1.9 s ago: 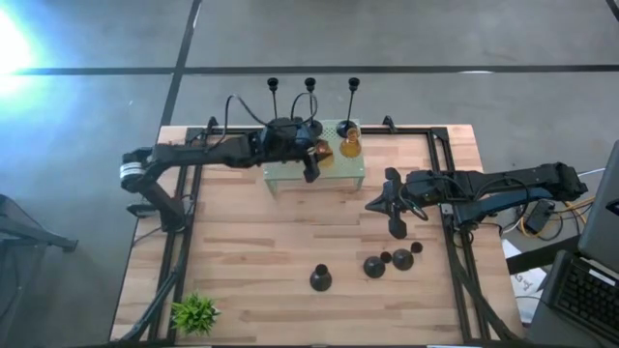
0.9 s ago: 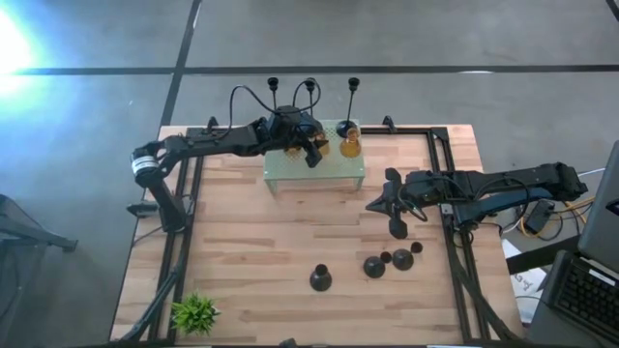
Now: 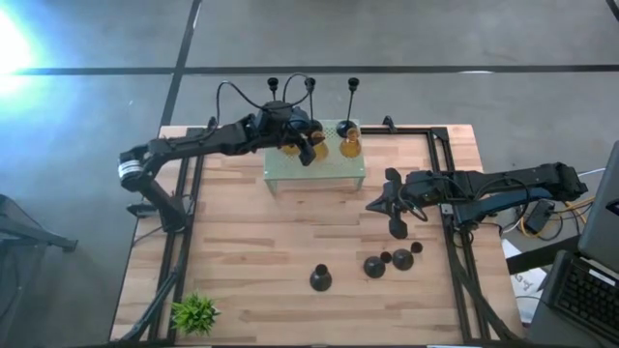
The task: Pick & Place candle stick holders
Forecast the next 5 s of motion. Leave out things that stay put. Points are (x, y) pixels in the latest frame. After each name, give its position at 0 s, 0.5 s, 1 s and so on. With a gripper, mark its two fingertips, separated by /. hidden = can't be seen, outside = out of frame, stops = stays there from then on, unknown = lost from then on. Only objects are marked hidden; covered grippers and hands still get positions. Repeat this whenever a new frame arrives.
robot's left gripper: (317, 127)/(323, 138) (310, 150)/(313, 164) (282, 177)/(283, 192) (272, 179)/(273, 194) stops
robot's right gripper: (366, 209)/(366, 209) (365, 194)/(365, 194) (368, 165)/(369, 163) (359, 157)/(364, 149) (355, 150)/(359, 143) (357, 142)/(359, 139) (357, 140)/(357, 140) (347, 145)/(347, 145) (352, 142)/(352, 142) (340, 164)/(340, 164) (323, 154)/(323, 154)

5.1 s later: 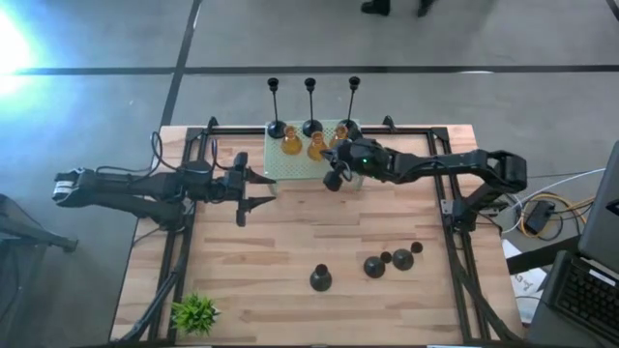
robot's right gripper: (320, 152)/(320, 152) (321, 149)/(321, 149) (322, 144)/(322, 144) (320, 144)/(320, 144) (325, 161)/(325, 161) (357, 184)/(357, 184) (374, 224)/(374, 224) (400, 241)/(400, 241) (425, 255)/(425, 255) (424, 265)/(424, 265) (425, 261)/(425, 261)

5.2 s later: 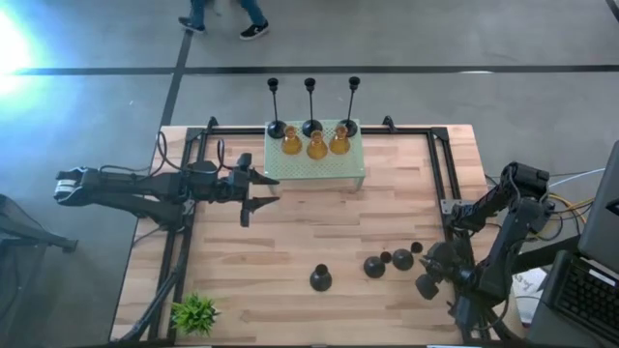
short black candlestick holder: (406, 256) (406, 256) (406, 256) (408, 251) (407, 212) (392, 175) (377, 164) (361, 158) (350, 155) stops
robot's right gripper: (421, 260)/(423, 258) (412, 258)/(420, 250) (407, 254)/(416, 245) (408, 246)/(409, 245) (406, 207)/(406, 207) (396, 164)/(396, 164) (366, 149)/(366, 149) (352, 149)/(352, 149) (347, 148)/(347, 148) stops

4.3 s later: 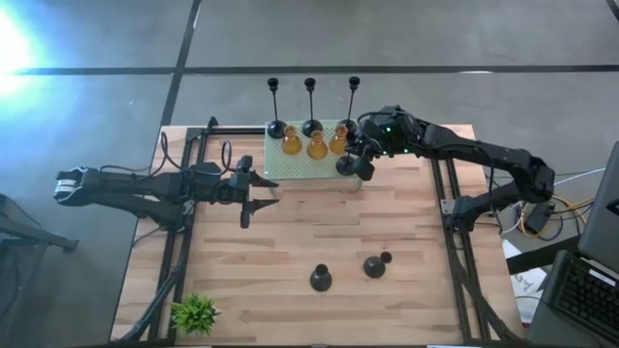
robot's right gripper: (345, 148)/(345, 148) (346, 148)/(346, 148) (345, 149)/(347, 146) (355, 153)/(358, 144) (394, 186)/(396, 180) (400, 233)/(400, 229) (396, 257)/(396, 255) (391, 267)/(391, 262) (386, 263)/(385, 254) (380, 269)/(379, 259) (375, 260)/(375, 259)

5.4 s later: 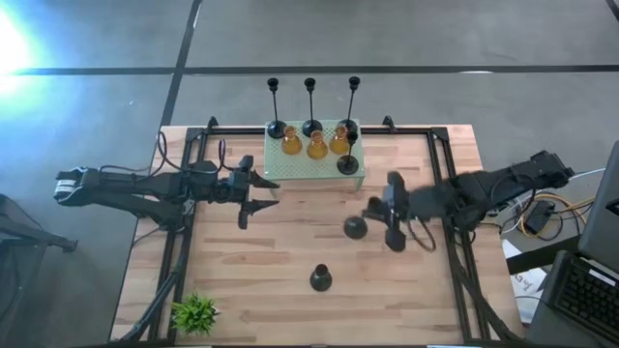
short black candlestick holder: (361, 220) (326, 210) (307, 211) (305, 211) (306, 213) (300, 205) (294, 198) (283, 186) (274, 167) (278, 156) (278, 155)
robot's left gripper: (279, 186)/(279, 201) (280, 195)/(277, 210) (285, 204)/(280, 219) (310, 205)/(305, 220) (313, 207)/(310, 215) (312, 206)/(312, 208) (304, 202)/(304, 203) (289, 183)/(289, 184) (277, 161)/(277, 162) (283, 149)/(283, 150) (288, 148)/(289, 149)
robot's right gripper: (364, 215)/(364, 215) (327, 204)/(327, 204) (305, 203)/(305, 202) (304, 206)/(304, 206) (305, 208)/(305, 207) (308, 206)/(308, 205) (338, 199)/(338, 192) (372, 191)/(375, 185) (383, 190)/(385, 186) stops

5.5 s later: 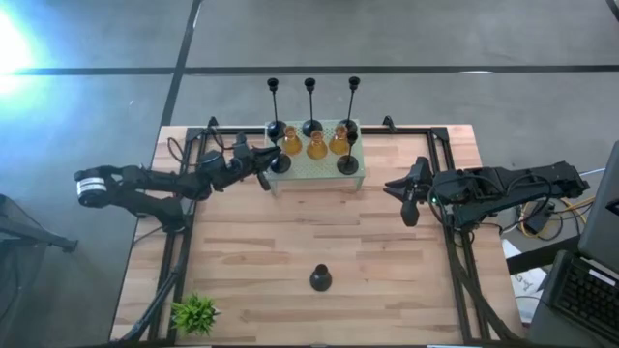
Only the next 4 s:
robot's left gripper: (281, 148)/(281, 149) (288, 150)/(288, 150) (288, 149)/(289, 150) (288, 149)/(289, 151) (285, 147)/(288, 154) (271, 152)/(275, 163) (272, 206)/(267, 219) (281, 240)/(274, 252) (296, 255)/(288, 266)

